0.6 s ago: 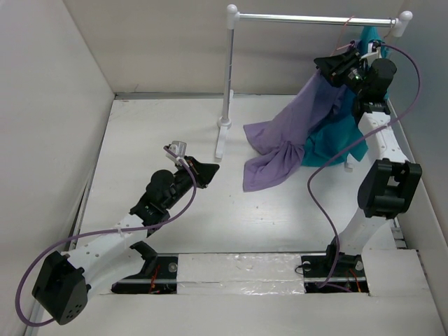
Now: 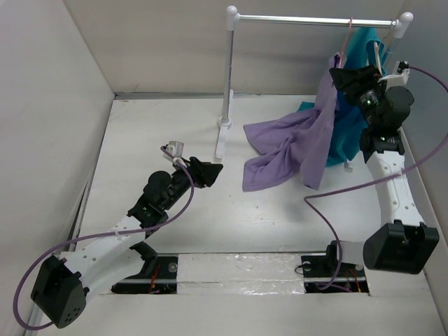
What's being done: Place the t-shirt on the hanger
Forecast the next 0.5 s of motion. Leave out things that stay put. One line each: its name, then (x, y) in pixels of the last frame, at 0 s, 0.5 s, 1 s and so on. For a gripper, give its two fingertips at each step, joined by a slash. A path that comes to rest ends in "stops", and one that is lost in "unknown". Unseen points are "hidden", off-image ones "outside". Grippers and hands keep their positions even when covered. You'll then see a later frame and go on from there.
robot's right gripper: (332, 66)/(340, 76) (344, 84)/(359, 94)

